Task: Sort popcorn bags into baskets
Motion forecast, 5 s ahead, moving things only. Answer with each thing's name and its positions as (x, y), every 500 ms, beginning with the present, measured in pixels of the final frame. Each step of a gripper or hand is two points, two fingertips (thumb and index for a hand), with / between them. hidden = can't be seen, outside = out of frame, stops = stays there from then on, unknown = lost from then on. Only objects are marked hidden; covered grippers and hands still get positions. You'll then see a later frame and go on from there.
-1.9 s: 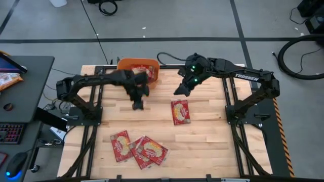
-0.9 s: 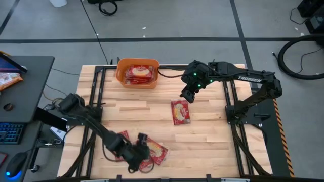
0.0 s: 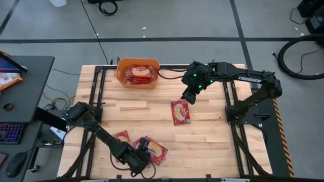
red popcorn bag: (152, 150) (151, 149) (143, 140) (132, 98) (135, 87) (138, 76) (140, 72) stops
robot's left gripper: (149, 153)/(147, 158) (148, 154)/(147, 156) (141, 144)/(141, 144) (130, 101)/(130, 101) (125, 74)/(125, 74) (133, 66)/(133, 66) (139, 67)/(140, 68) (145, 76)/(146, 81) (137, 117)/(136, 121) (139, 137)/(136, 142) (135, 153)/(132, 157)
robot's right gripper: (181, 99)/(182, 96) (181, 99)/(182, 96) (179, 97)/(180, 93) (175, 94)/(177, 90) (173, 92)/(174, 88) (173, 91)/(176, 88) (175, 90)/(177, 87) (175, 91)/(177, 88) (175, 94)/(177, 91) (175, 96)/(176, 92) (175, 98)/(176, 94)

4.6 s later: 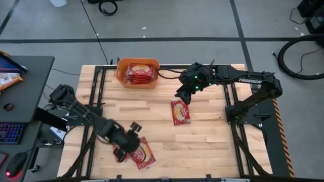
red popcorn bag: (142, 153) (142, 153) (142, 153) (141, 151) (137, 142) (133, 126) (136, 99) (139, 76) (138, 71) stops
robot's left gripper: (138, 140)/(135, 145) (135, 154)/(132, 158) (135, 152)/(132, 156) (134, 154)/(134, 155) (133, 142)/(133, 142) (131, 122)/(131, 122) (130, 95)/(130, 95) (134, 69)/(134, 69) (134, 61)/(134, 61) (137, 77)/(137, 81) (128, 119)/(129, 122)
robot's right gripper: (175, 96)/(176, 93) (175, 98)/(176, 94) (175, 98)/(176, 94) (175, 98)/(176, 94) (173, 96)/(174, 92) (173, 96)/(174, 92) (173, 95)/(174, 91) (172, 93)/(174, 90) stops

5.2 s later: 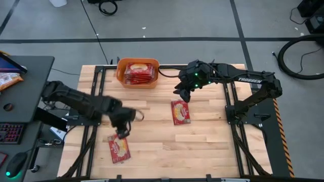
red popcorn bag: (119, 148) (125, 144) (130, 141) (136, 138) (143, 122) (144, 120) (142, 120) (140, 117) (138, 94) (136, 74) (135, 69)
robot's left gripper: (123, 129)/(124, 133) (111, 149)/(114, 152) (109, 150)/(111, 153) (128, 138)/(130, 141) (142, 125)/(143, 129) (143, 121)/(142, 128) (140, 122)/(138, 128) (137, 124)/(137, 124) (135, 94)/(135, 94) (133, 75)/(133, 75) (134, 68)/(134, 68)
robot's right gripper: (173, 93)/(175, 89) (174, 97)/(174, 93) (174, 100)/(174, 96) (172, 99)/(173, 95) (172, 99)/(173, 95) (172, 99)/(173, 95) (172, 99)/(173, 95) (172, 99)/(174, 95) (172, 98)/(174, 94) (172, 96)/(173, 92) (172, 95)/(174, 91)

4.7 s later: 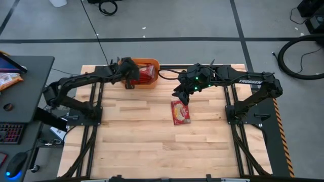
red popcorn bag: (181, 112) (181, 112) (181, 112) (181, 112) (181, 112) (181, 113) (178, 113) (175, 115) (171, 116) stops
robot's left gripper: (135, 71)/(135, 71) (134, 66)/(134, 68) (149, 71)/(150, 74) (152, 98)/(152, 102) (143, 112)/(143, 115) (142, 113)/(142, 116) (140, 113)/(140, 117) (141, 114)/(142, 117) (156, 115)/(155, 120) (159, 114)/(157, 120) (160, 111)/(157, 116)
robot's right gripper: (172, 95)/(174, 91) (172, 95)/(174, 91) (177, 97)/(179, 93) (182, 108)/(183, 104) (188, 114)/(191, 111) (185, 111)/(188, 109) (182, 114)/(185, 112) (169, 118)/(170, 115) (180, 111)/(182, 107) (188, 104)/(190, 101) (191, 104)/(193, 102)

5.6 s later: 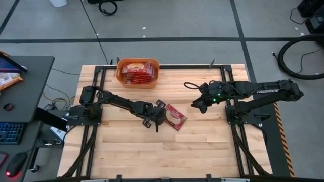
red popcorn bag: (173, 117) (173, 115) (170, 113) (171, 113) (171, 114) (170, 115) (170, 116) (168, 113) (165, 111) (158, 99) (148, 81)
robot's left gripper: (160, 113)/(159, 115) (160, 111)/(160, 111) (160, 110)/(160, 110) (162, 110)/(162, 110) (163, 110)/(163, 110) (165, 110)/(165, 117) (167, 108)/(167, 116) (167, 112)/(167, 117) (165, 115)/(165, 115) (153, 91)/(153, 92) (142, 65)/(142, 66)
robot's right gripper: (191, 106)/(192, 103) (190, 106)/(192, 104) (180, 116)/(181, 111) (178, 120)/(179, 115) (179, 121)/(179, 119) (179, 121)/(180, 120) (179, 121)/(179, 120) (177, 119)/(177, 118) (176, 118)/(176, 115) (182, 103)/(183, 98) (182, 102)/(184, 98)

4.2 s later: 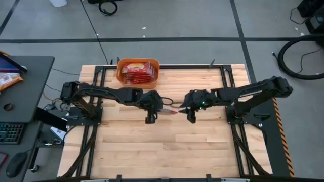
red popcorn bag: (165, 110) (154, 92) (144, 74) (137, 64) (135, 67) stops
hand on the left: outside outside outside (104, 180)/(107, 174) (100, 179)/(104, 172) (96, 180)/(100, 176) outside outside outside outside outside
robot's left gripper: (161, 111)/(161, 112) (147, 75)/(147, 76) (139, 63)/(140, 63) (134, 65)/(134, 66) (133, 66)/(134, 68) (130, 61)/(133, 67) (124, 65)/(129, 68) (129, 65)/(133, 68) (133, 75)/(135, 79) (133, 83)/(133, 84) (124, 85)/(124, 85)
robot's right gripper: (178, 113)/(179, 108) (183, 101)/(184, 97) (182, 102)/(184, 98) (182, 97)/(184, 94) (182, 97)/(184, 94) (182, 100)/(184, 96) (182, 102)/(184, 98) (183, 101)/(184, 98) (187, 101)/(188, 97) (194, 102)/(195, 99) (202, 97)/(203, 95)

